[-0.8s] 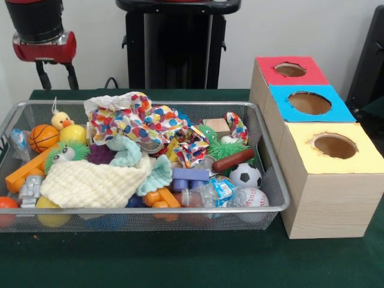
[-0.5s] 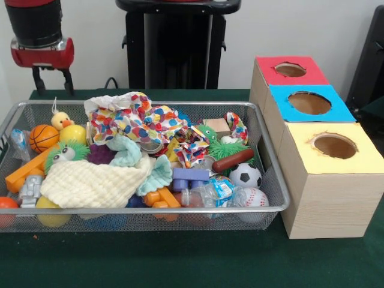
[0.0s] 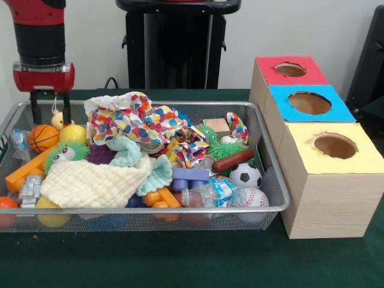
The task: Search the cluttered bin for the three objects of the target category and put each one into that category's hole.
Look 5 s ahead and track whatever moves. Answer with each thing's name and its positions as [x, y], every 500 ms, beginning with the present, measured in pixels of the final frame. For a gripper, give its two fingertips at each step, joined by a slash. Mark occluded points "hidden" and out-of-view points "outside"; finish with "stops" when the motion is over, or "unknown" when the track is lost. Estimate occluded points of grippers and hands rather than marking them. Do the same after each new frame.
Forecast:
yellow plush duck: [62, 125] [62, 125] [62, 125] [62, 125] [62, 125] [58, 129] [54, 132] [50, 134] [50, 126] [53, 95] [71, 73]
gripper: [61, 124]/[40, 124] [89, 128]/[69, 129] [88, 128]/[68, 129] [88, 126]/[68, 127] [86, 119]/[67, 119] [83, 130]/[64, 130] [67, 133]/[48, 132] [50, 132]/[49, 132] [51, 125]/[50, 125] [55, 89]/[53, 89] [69, 67]/[67, 67]

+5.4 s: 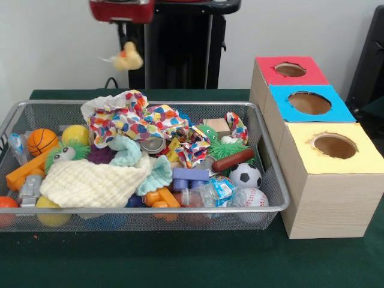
yellow plush duck: [128, 58] [205, 53] [249, 49] [282, 46] [292, 49] [289, 59] [289, 66] stops
gripper: [129, 53]/[127, 53] [209, 47]/[208, 48] [256, 46]/[254, 46] [284, 40]/[283, 40] [293, 43]/[291, 43] [287, 55]/[285, 55] [302, 63]/[284, 62] [305, 63]/[287, 62] [291, 27]/[272, 25] [277, 13]/[257, 10] [213, 60]/[192, 55]

